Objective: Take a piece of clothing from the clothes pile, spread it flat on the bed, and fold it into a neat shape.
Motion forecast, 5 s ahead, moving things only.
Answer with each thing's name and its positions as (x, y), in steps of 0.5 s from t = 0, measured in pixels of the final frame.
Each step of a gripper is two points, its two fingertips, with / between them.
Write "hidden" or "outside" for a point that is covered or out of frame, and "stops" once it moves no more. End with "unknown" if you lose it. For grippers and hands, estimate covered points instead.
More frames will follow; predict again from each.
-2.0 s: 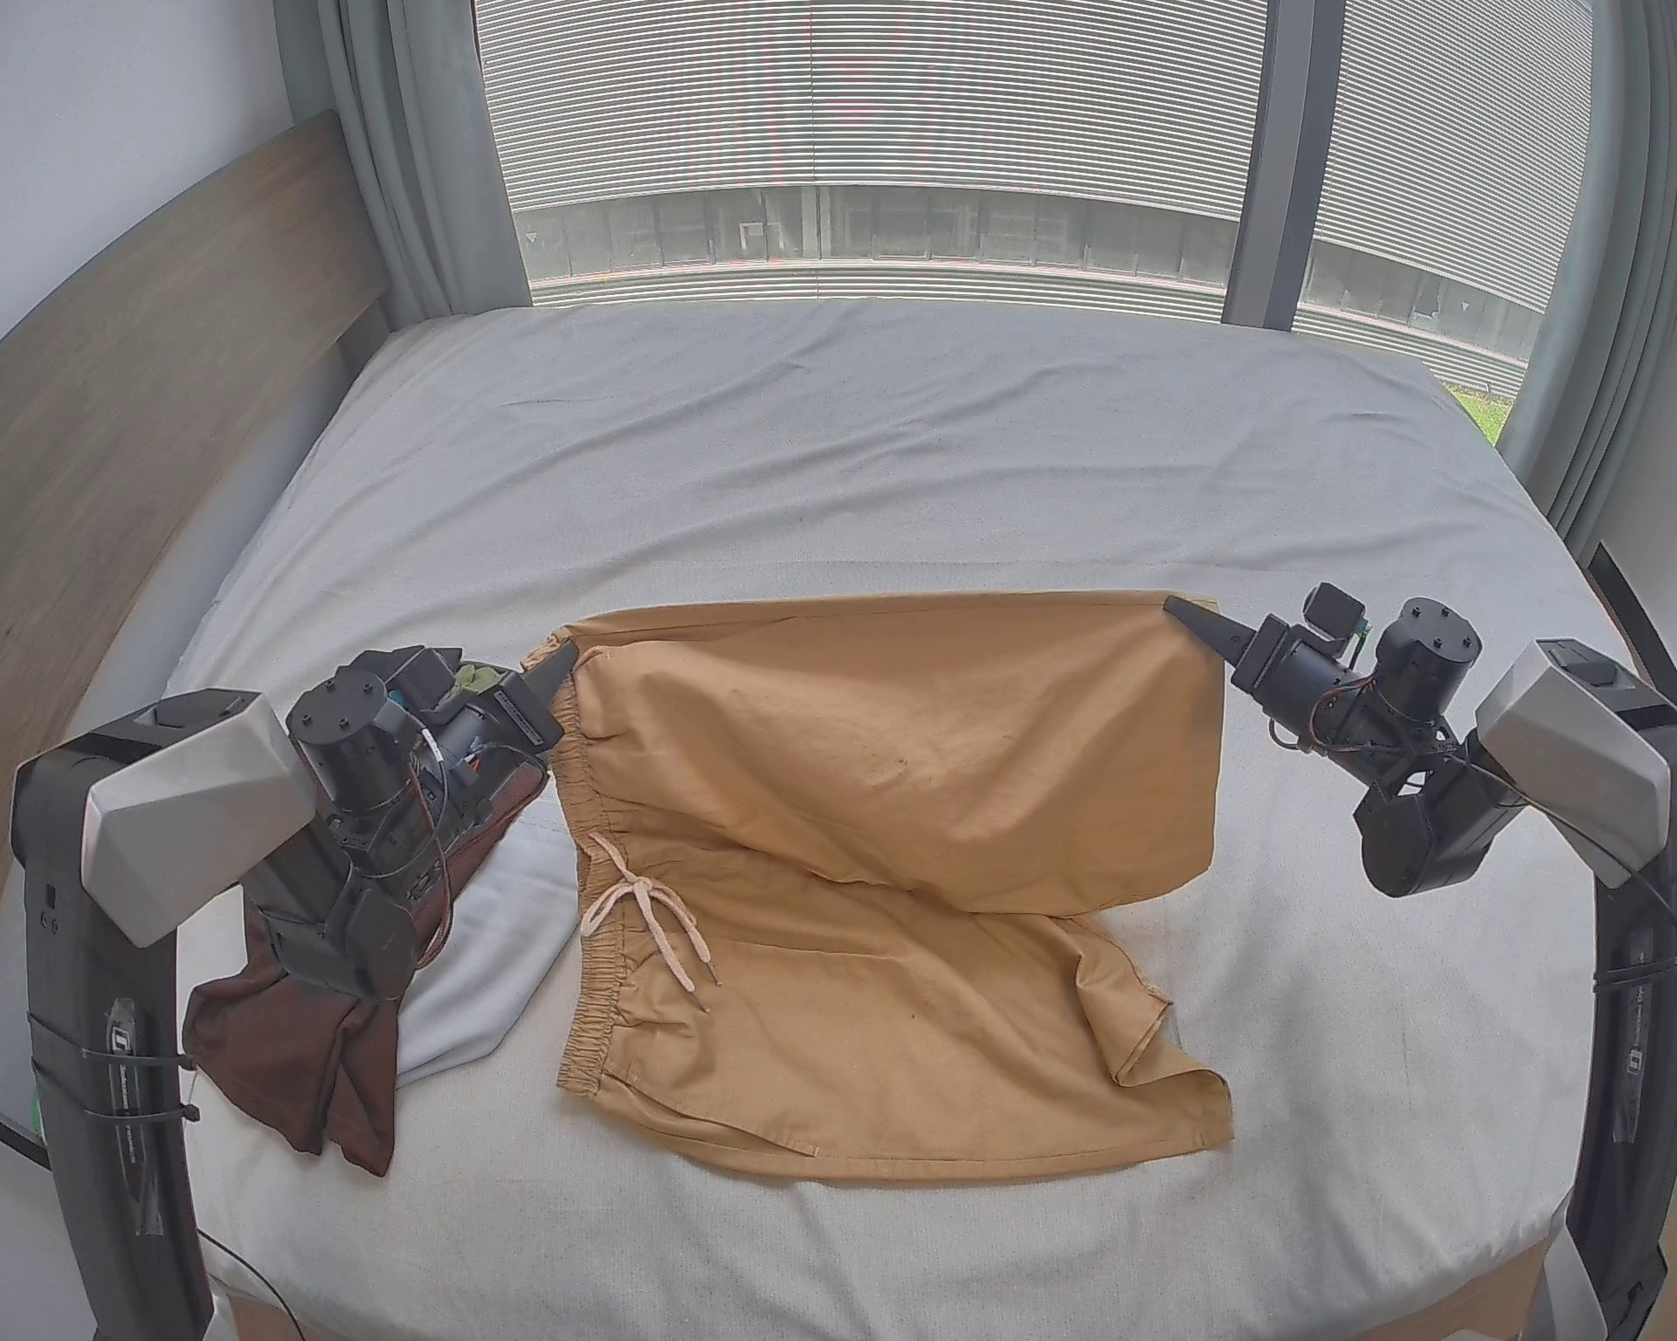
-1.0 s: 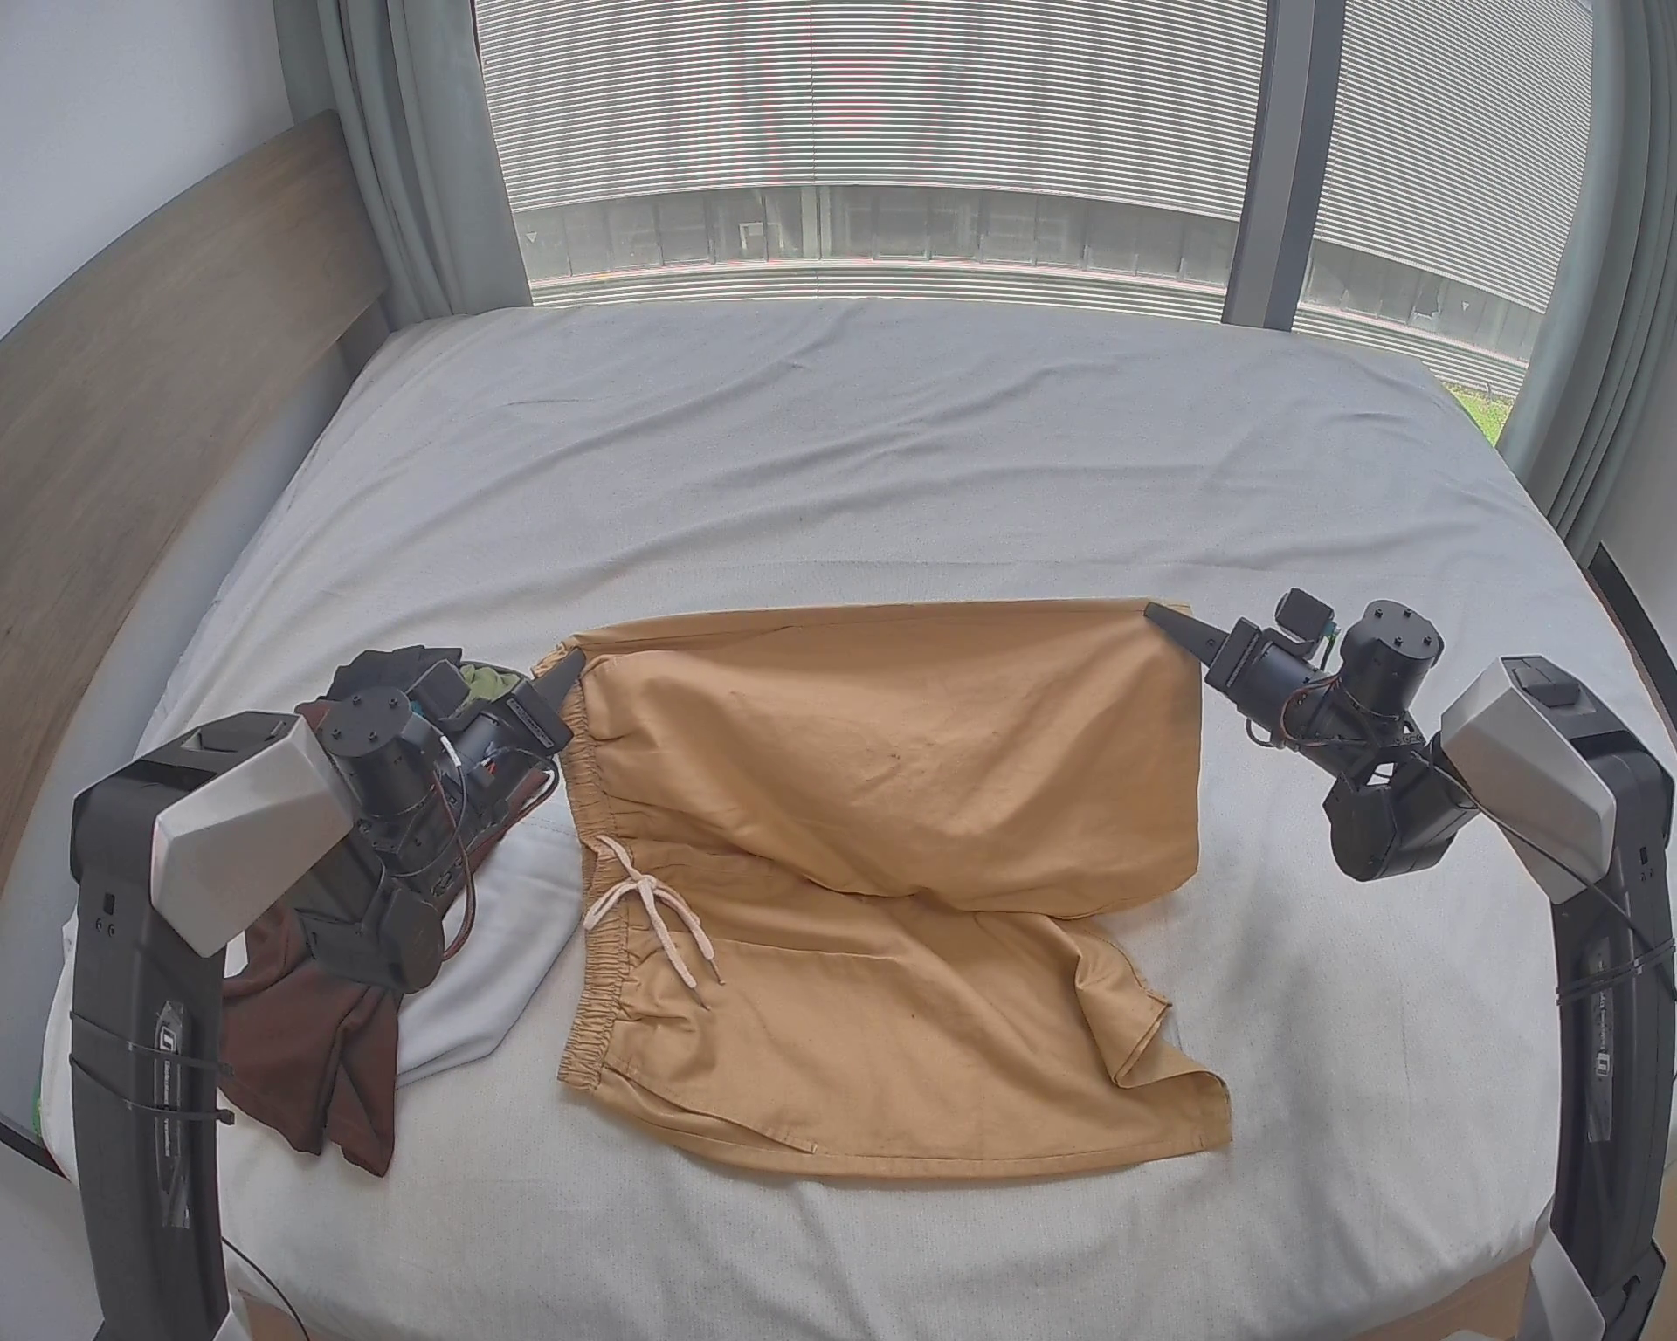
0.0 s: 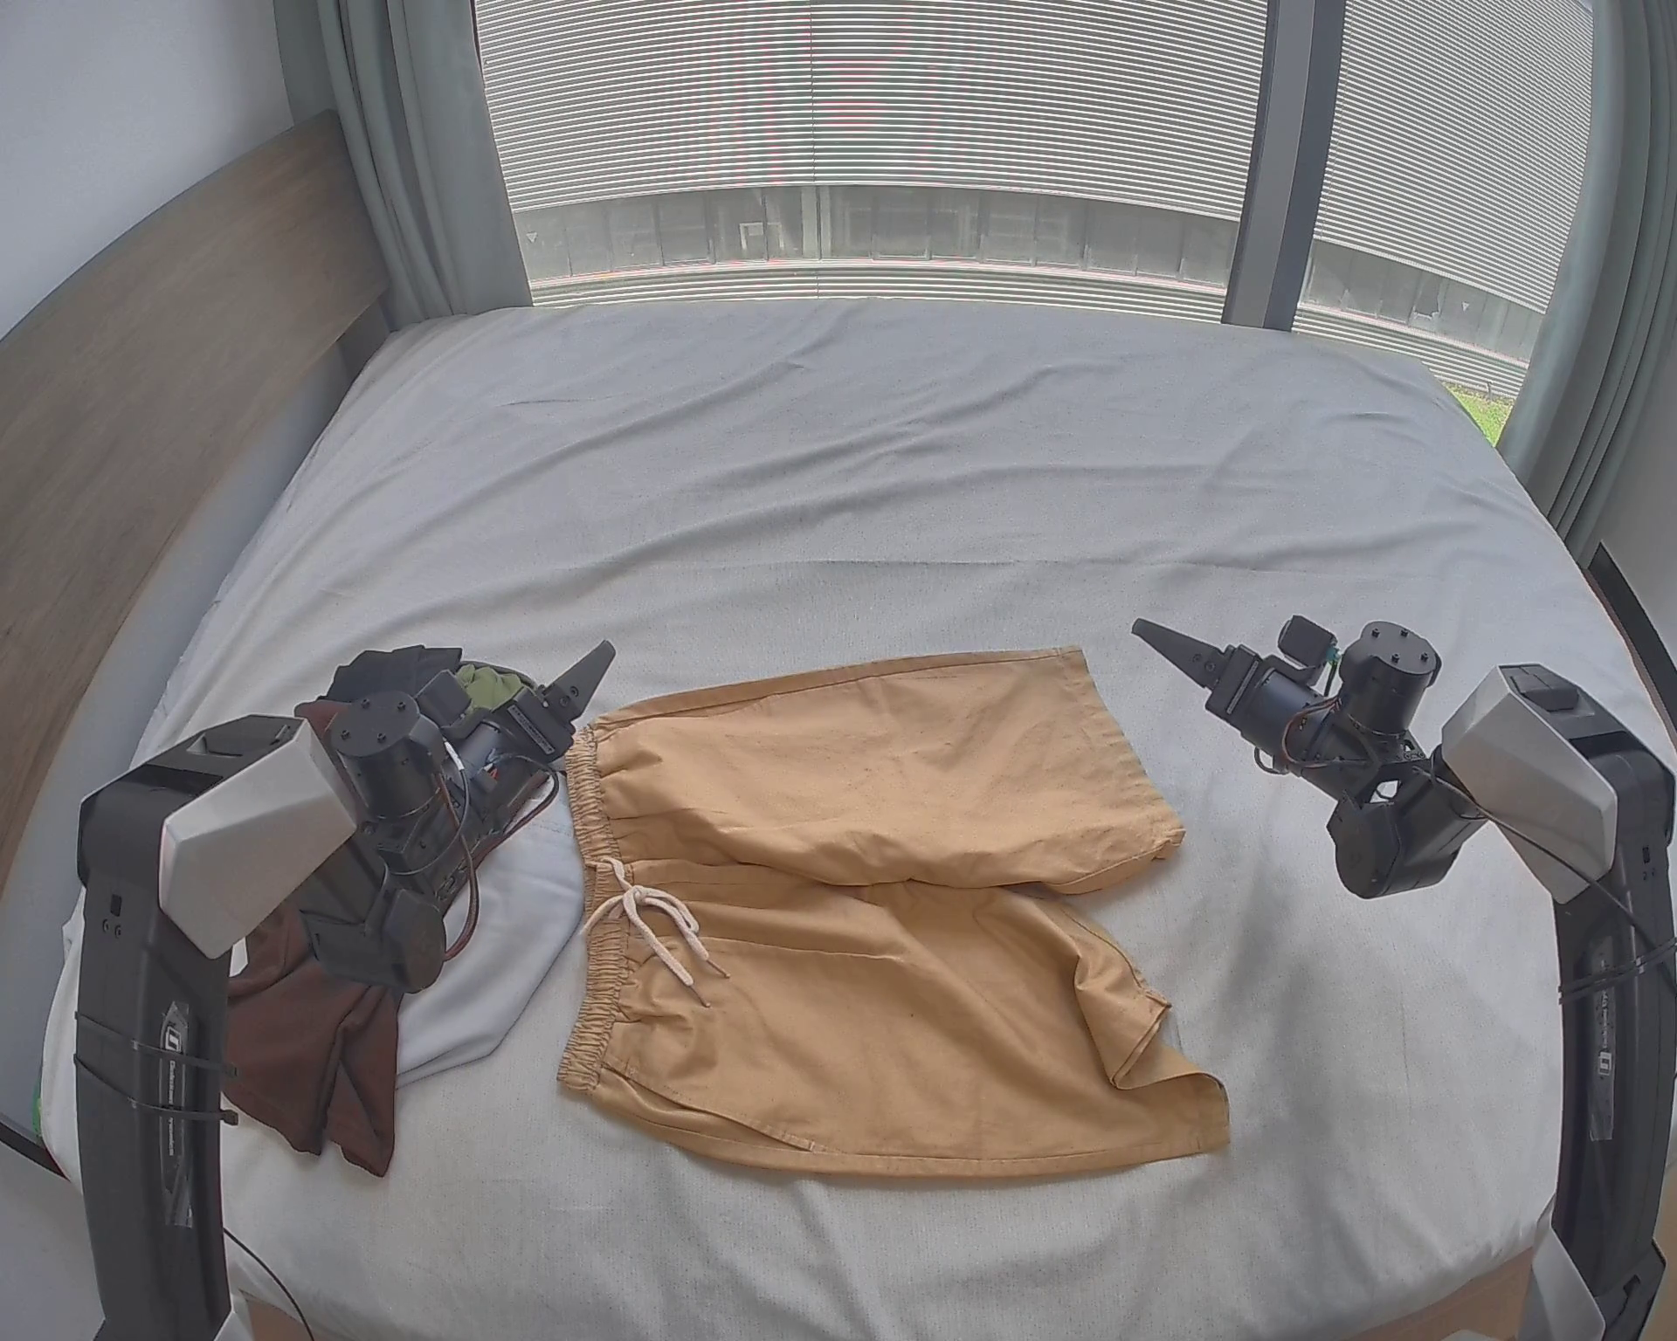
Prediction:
robot's left gripper: (542, 689)/(604, 649) (514, 719)/(578, 677) (499, 787)/(569, 789) (528, 841)/(604, 858) stops
robot's right gripper: (1141, 624)/(1180, 652) (1160, 678)/(1204, 704) (1165, 772)/(1219, 773) (1167, 881)/(1225, 893) (1146, 948)/(1207, 965) (1116, 980)/(1177, 1003) (1092, 979)/(1151, 1011) (1096, 952)/(1153, 987) (1129, 960)/(1136, 965) (1156, 919)/(1159, 922) (1189, 842)/(1192, 845)

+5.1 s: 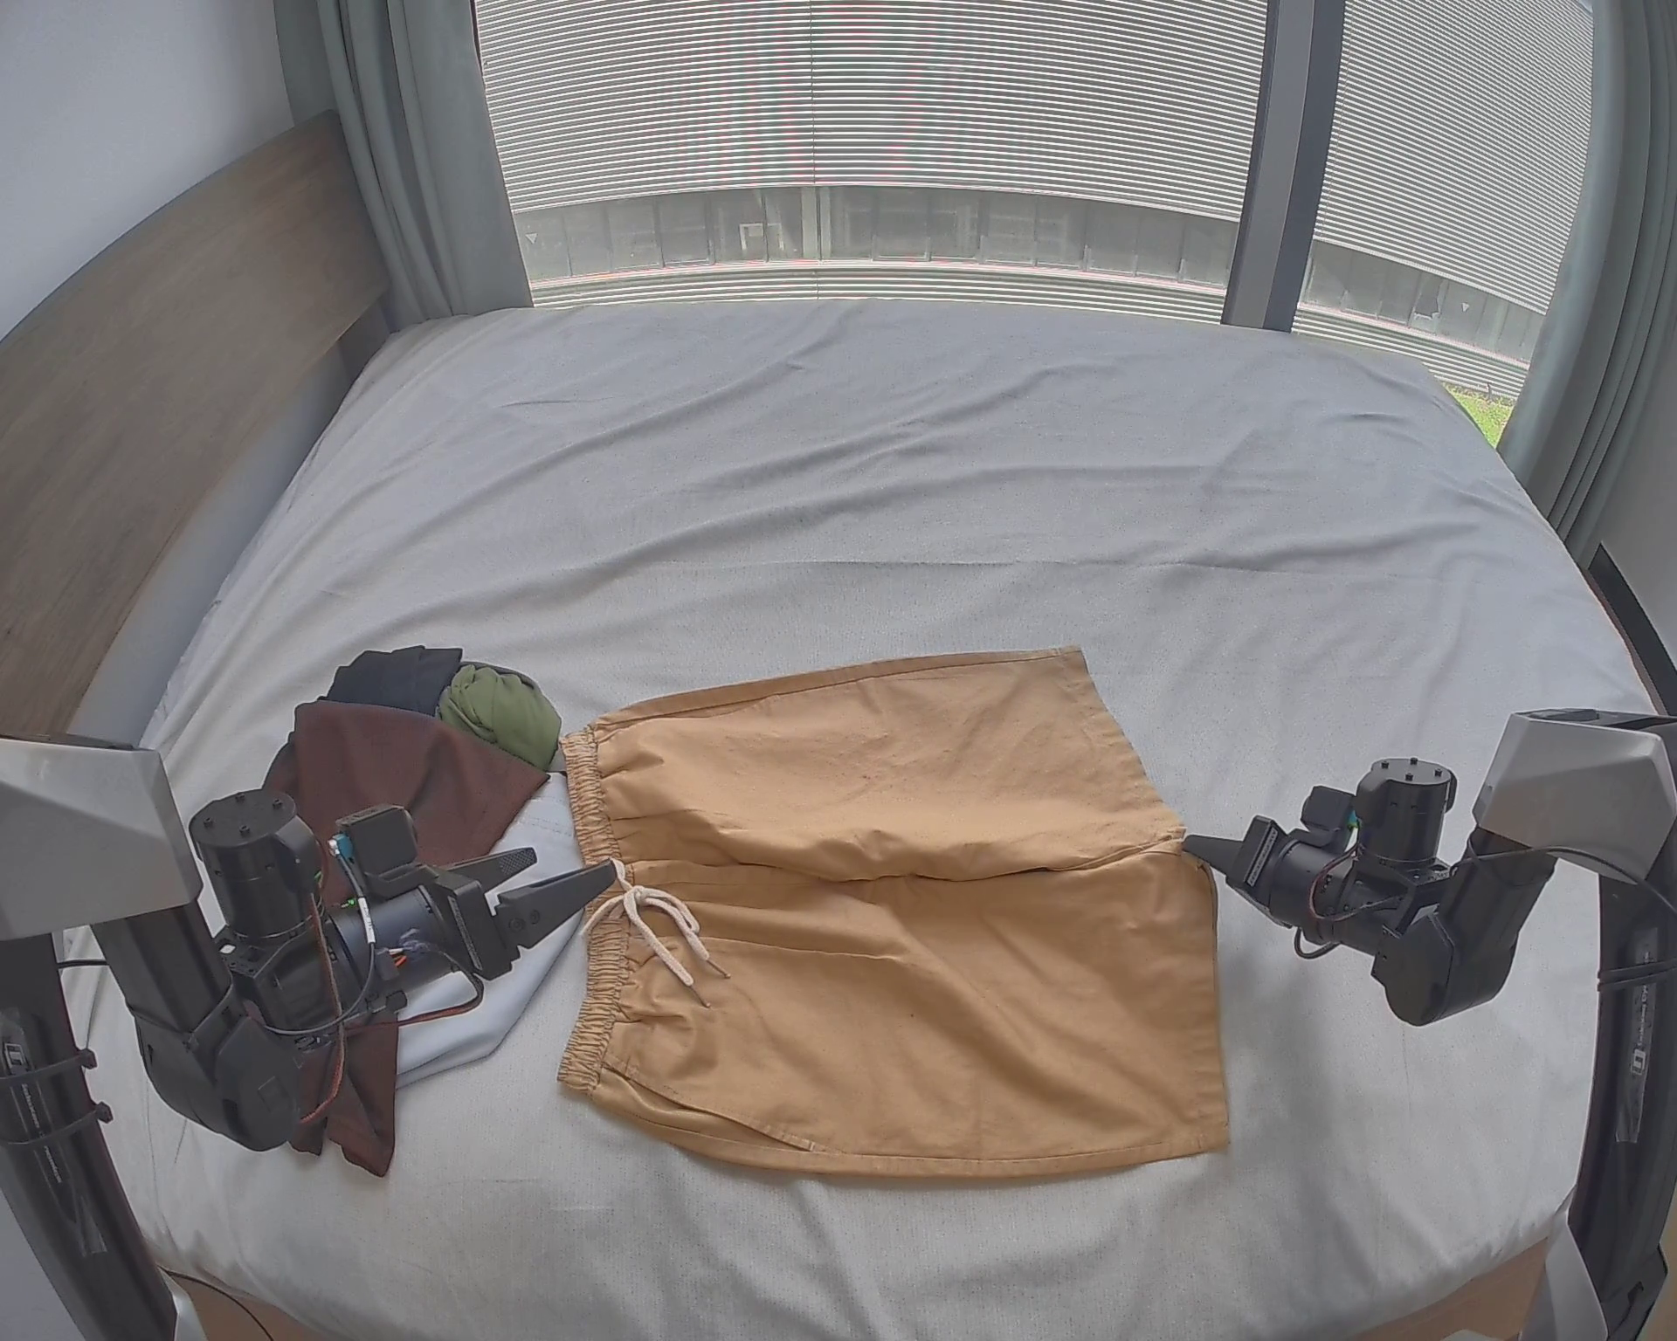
robot's left gripper: (532, 851)/(607, 868) (530, 870)/(605, 886) (523, 930)/(598, 943) (527, 1001)/(601, 1007) (536, 1043)/(611, 1047) (540, 1058)/(617, 1058) (566, 1067)/(643, 1048) (582, 1065)/(637, 1051) (602, 1060)/(608, 1058) stops
robot's right gripper: (1190, 839)/(1193, 842) (1174, 803)/(1208, 827) (1150, 806)/(1212, 832) (1108, 806)/(1178, 818) (1101, 811)/(1171, 821) (1095, 817)/(1165, 826) (1092, 822)/(1162, 830) (1091, 822)/(1162, 831) (1098, 894)/(1173, 895) (1144, 1009)/(1224, 995) (1172, 1083)/(1253, 1068)

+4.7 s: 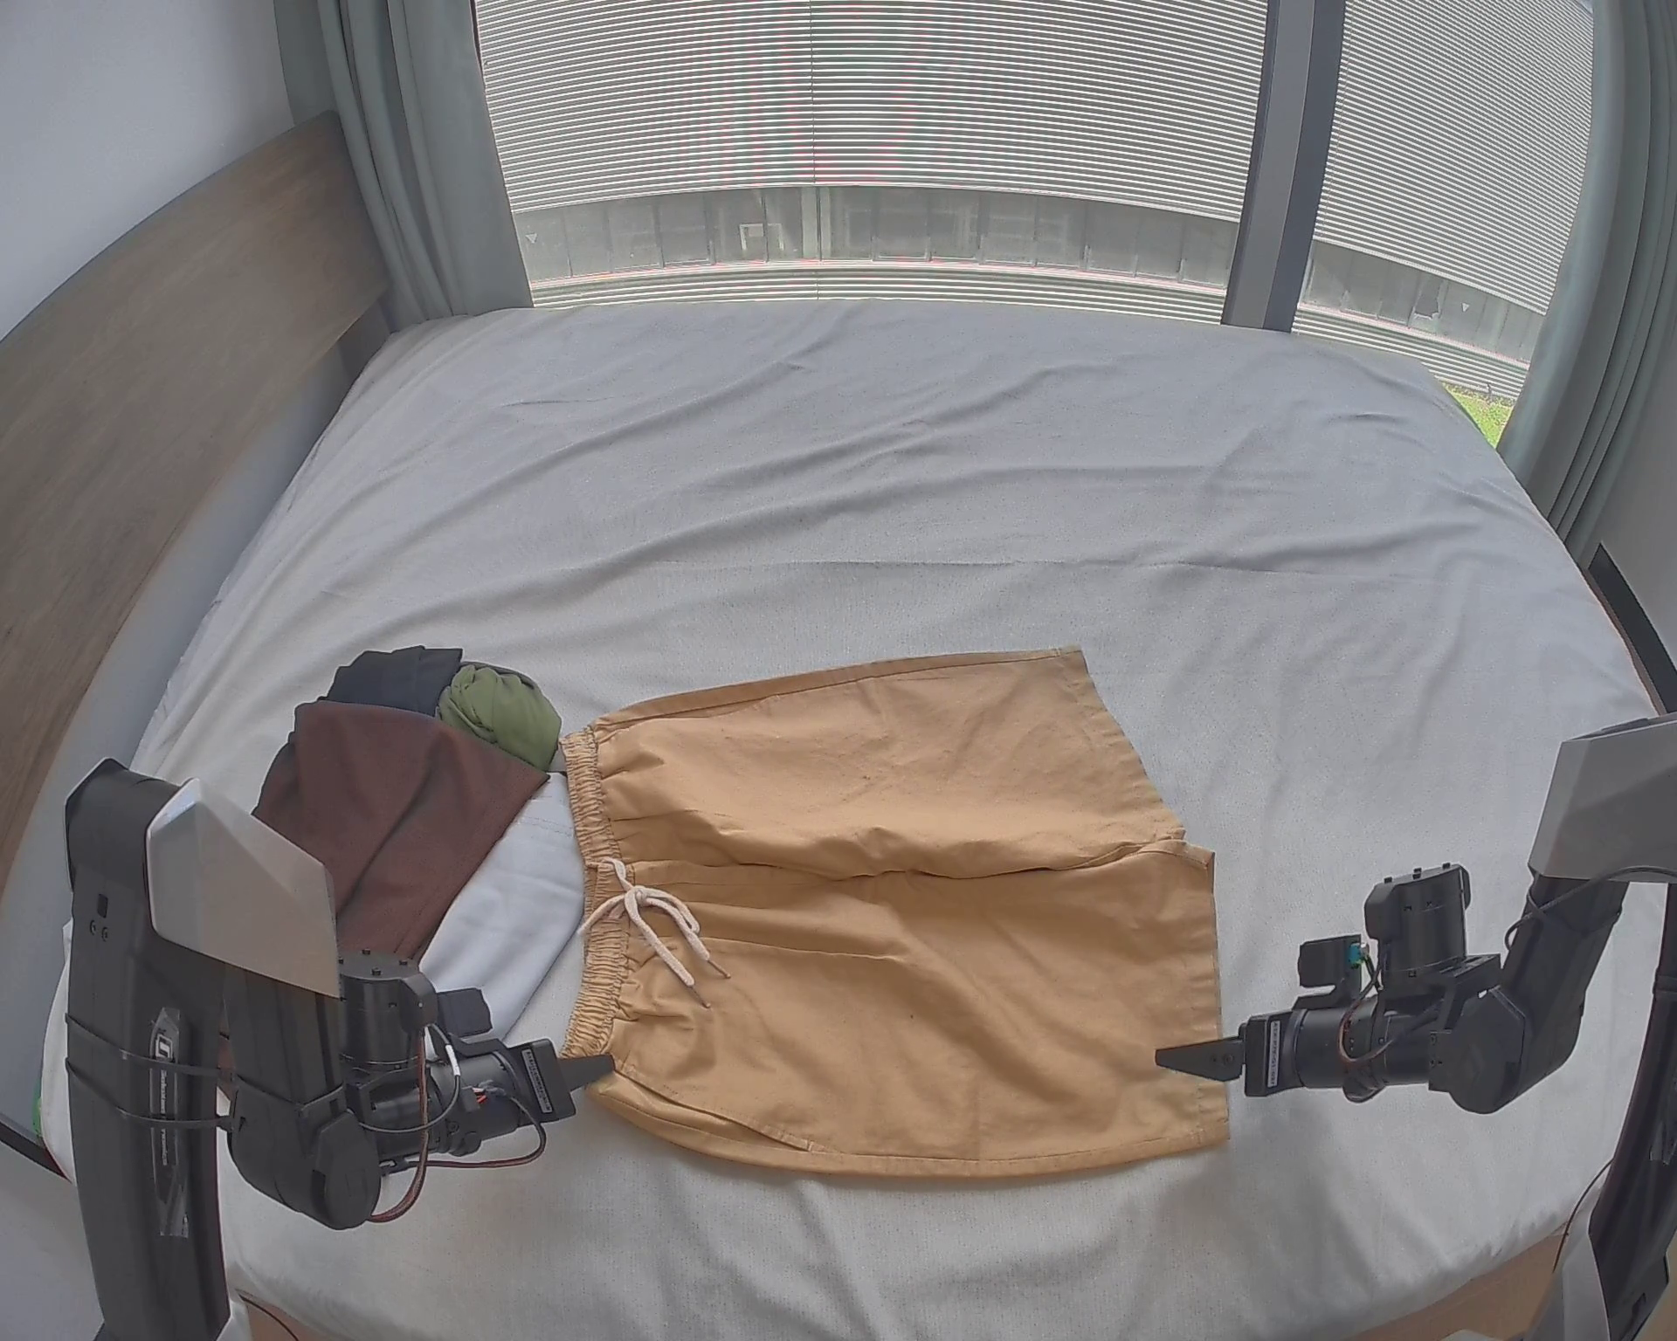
tan drawstring shorts: (896, 919) (896, 919) (896, 919) (896, 919) (896, 919) (894, 927) (890, 946) (889, 957) (889, 947) (882, 914) (878, 881)
robot's left gripper: (603, 1062)/(610, 1061) (603, 1062)/(610, 1061) (604, 1062)/(610, 1061) (604, 1062)/(610, 1061) (604, 1063)/(610, 1062) (595, 1089)/(601, 1088) (562, 1133)/(569, 1133) (556, 1158)/(563, 1159) (556, 1133)/(563, 1134) (564, 1044)/(570, 1044) (558, 1015)/(565, 1016)
robot's right gripper: (1160, 1046)/(1240, 1031) (1170, 1094)/(1251, 1079) (1142, 1115)/(1224, 1109) (1131, 1116)/(1214, 1110) (1174, 1113)/(1179, 1113) (1180, 1115)/(1184, 1115) (1195, 1141)/(1200, 1141) (1212, 1166)/(1217, 1165) (1213, 1128)/(1218, 1127) (1222, 1023)/(1226, 1023) (1225, 947)/(1229, 947)

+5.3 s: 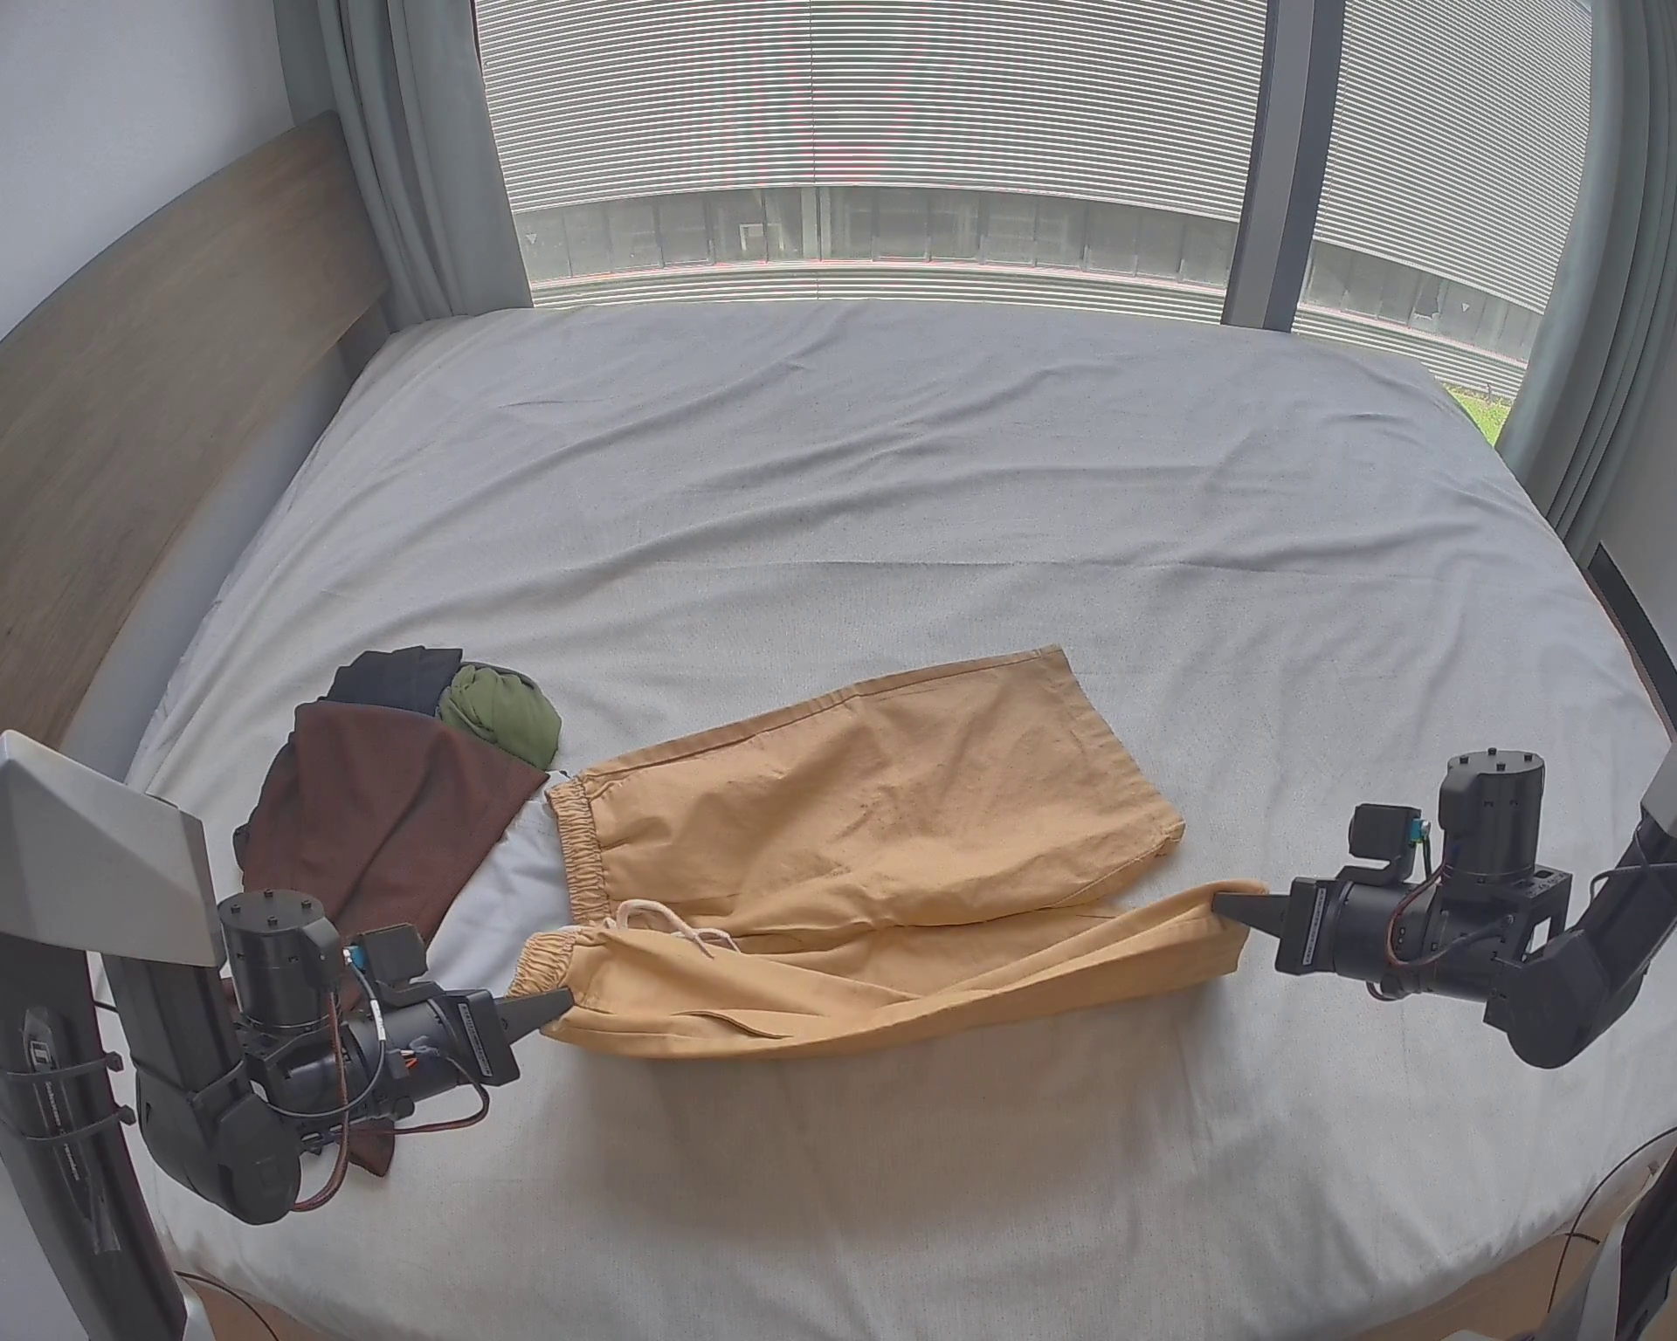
tan drawstring shorts: (878, 867) (875, 849) (886, 828) (891, 815) (889, 808) (886, 801) (883, 800) (877, 803) stops
robot's left gripper: (558, 994)/(564, 994) (553, 950)/(559, 949) (545, 899)/(552, 896) (542, 866)/(548, 862) (544, 827)/(550, 823) (554, 808)/(559, 804) (559, 787)/(565, 783) (564, 787)/(570, 783) (541, 783)/(586, 749) (515, 777)/(575, 719) (492, 858)/(567, 834)
robot's right gripper: (1219, 898)/(1224, 898) (1206, 813)/(1211, 813) (1207, 711)/(1212, 712) (1185, 645)/(1190, 646) (1157, 623)/(1161, 624) (1132, 619)/(1136, 621) (1115, 622)/(1120, 624) (1106, 628)/(1110, 629) (1067, 603)/(1136, 621) (1071, 624)/(1145, 646) (1107, 757)/(1179, 782)

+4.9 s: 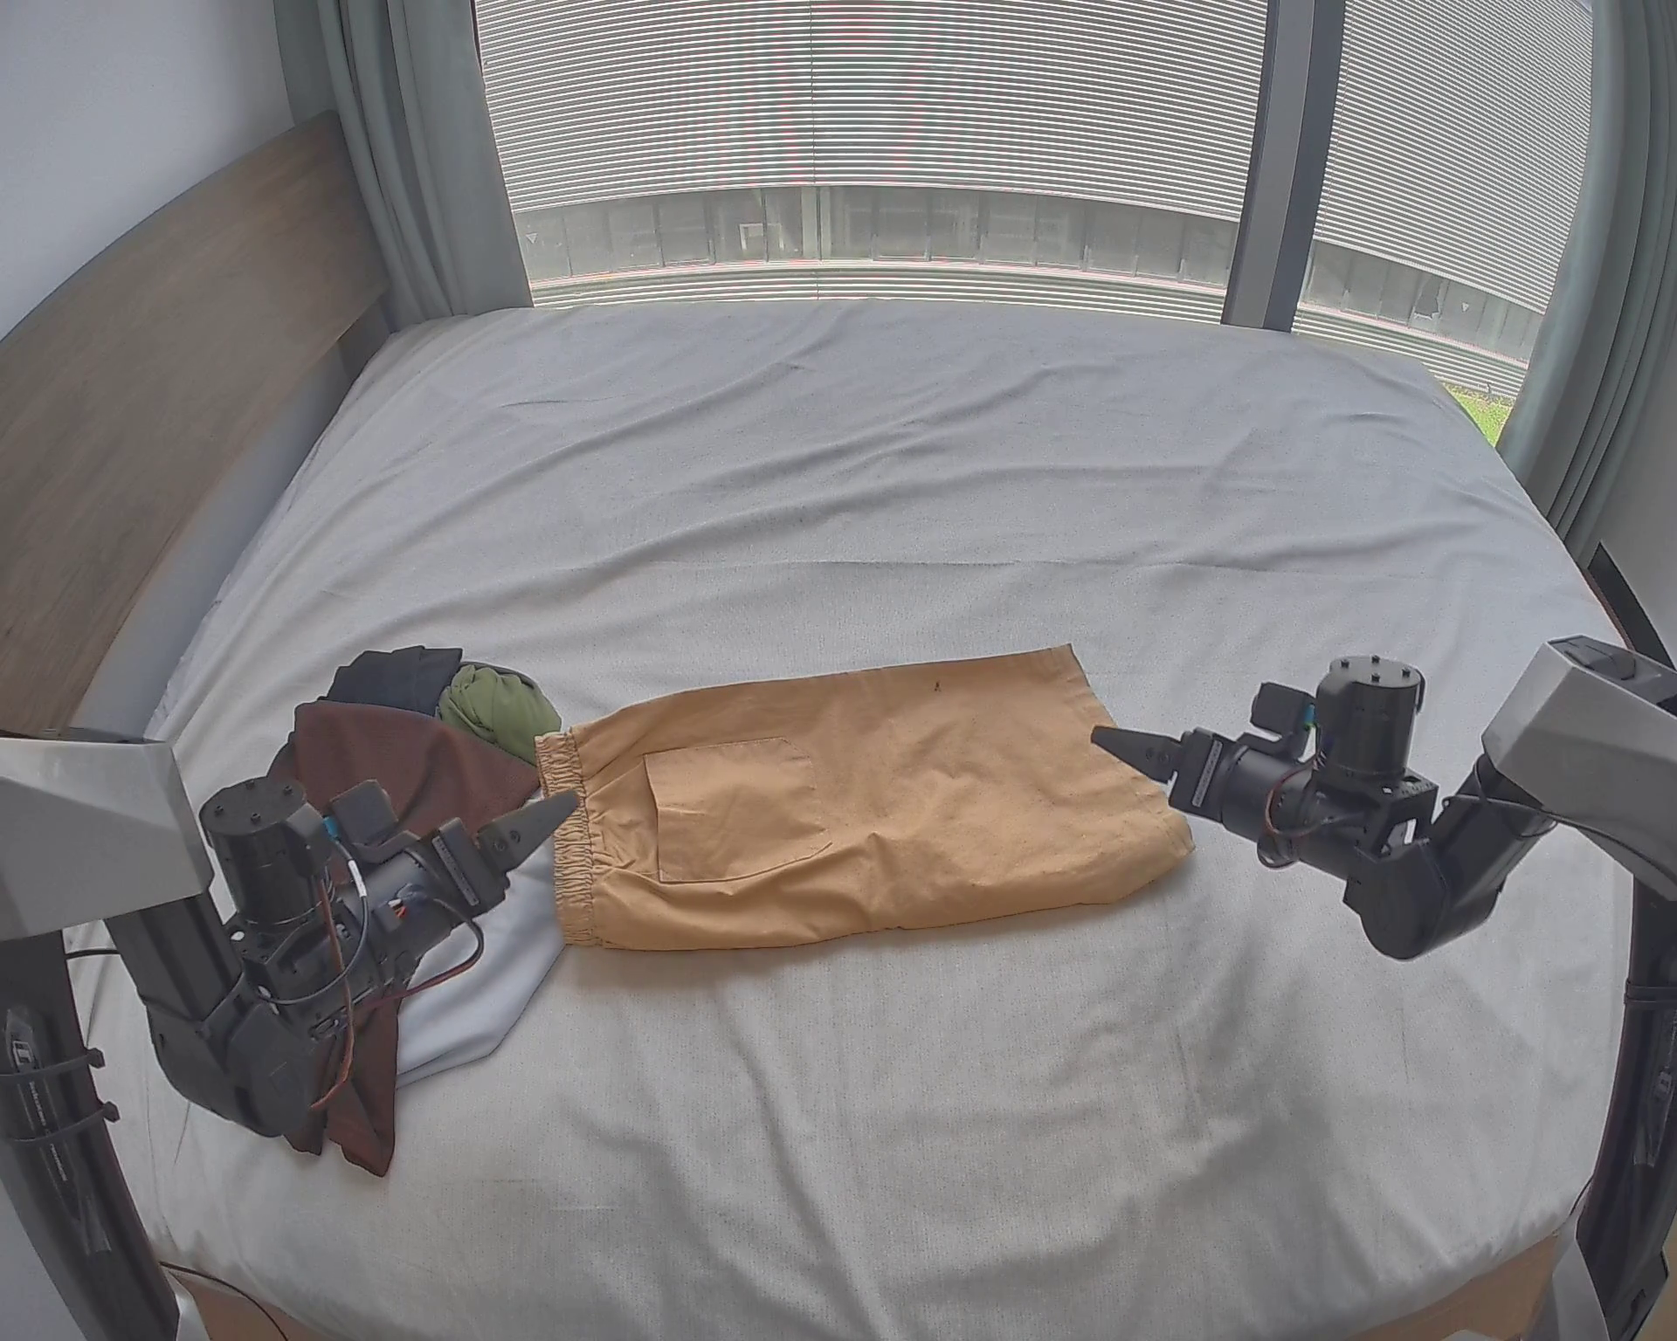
tan drawstring shorts: (870, 807) (870, 807) (870, 807) (870, 807) (870, 807) (870, 807) (870, 807) (870, 807) (876, 815) (905, 858) (940, 910)
robot's left gripper: (501, 835)/(570, 796) (484, 927)/(566, 925) (490, 945)/(571, 942) (492, 950)/(573, 947) stops
robot's right gripper: (1099, 728)/(1171, 753) (1106, 826)/(1177, 850) (1082, 869)/(1153, 892) (1062, 881)/(1133, 904) (1049, 872)/(1121, 895) (1001, 849)/(1075, 874) (992, 842)/(1065, 868) (990, 840)/(1063, 865) (1030, 863)/(1035, 865) (1071, 927)/(1078, 928) (1149, 1040)/(1156, 1040)

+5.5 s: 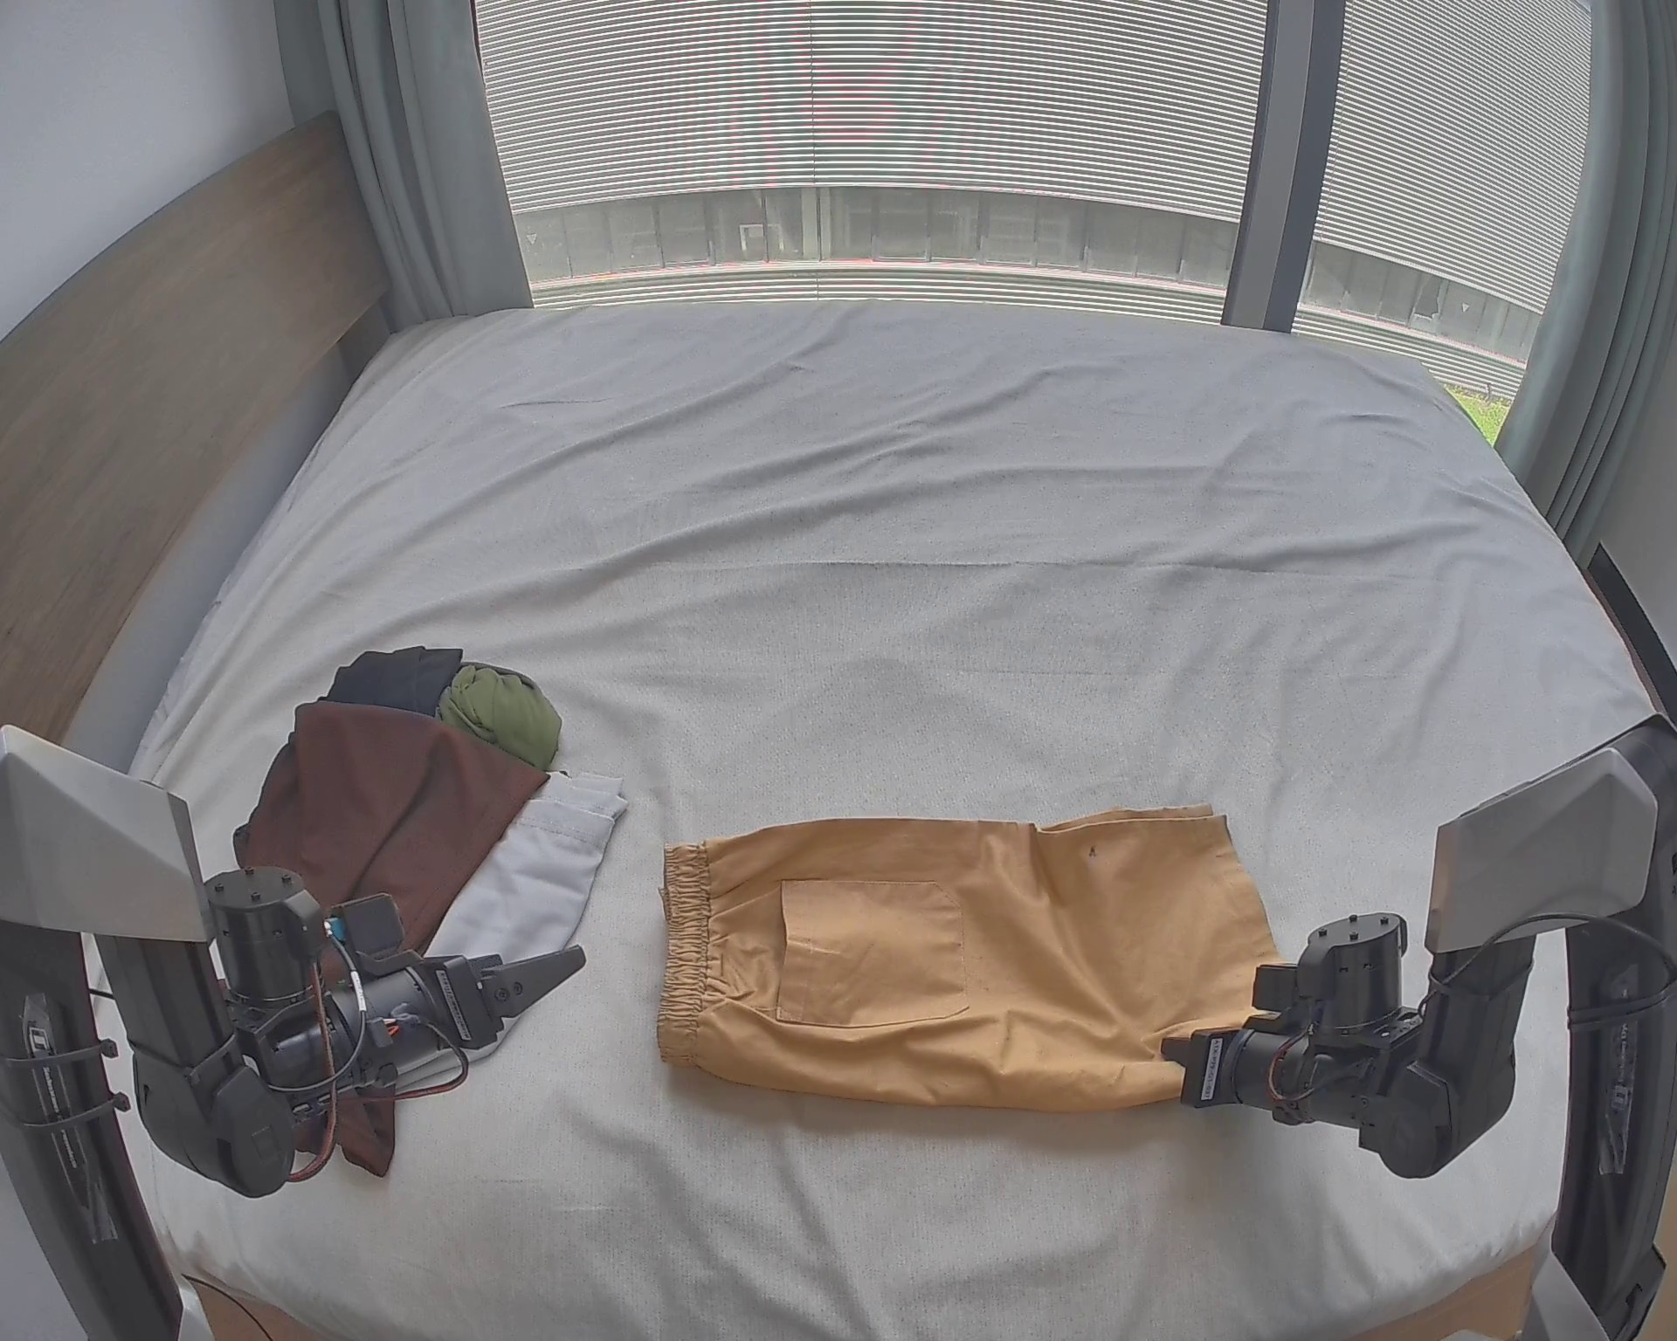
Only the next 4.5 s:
tan drawstring shorts: (975, 961) (986, 987) (990, 999) (992, 1004) stops
robot's left gripper: (499, 957)/(577, 953) (502, 959)/(581, 956) (503, 958)/(582, 956) (505, 960)/(584, 957) (506, 962)/(586, 960) (513, 965)/(593, 964) (539, 987)/(617, 983) (636, 1021)/(712, 985) (660, 1054)/(745, 1019) (682, 1034)/(771, 992)
robot's right gripper: (1168, 1041)/(1175, 1041) (1164, 1111)/(1172, 1110) (1133, 1090)/(1195, 1082) (1104, 1162)/(1196, 1138) (1043, 1227)/(1129, 1177) (1019, 1232)/(1097, 1168) (1018, 1035)/(1096, 997) (1050, 984)/(1125, 959) stops

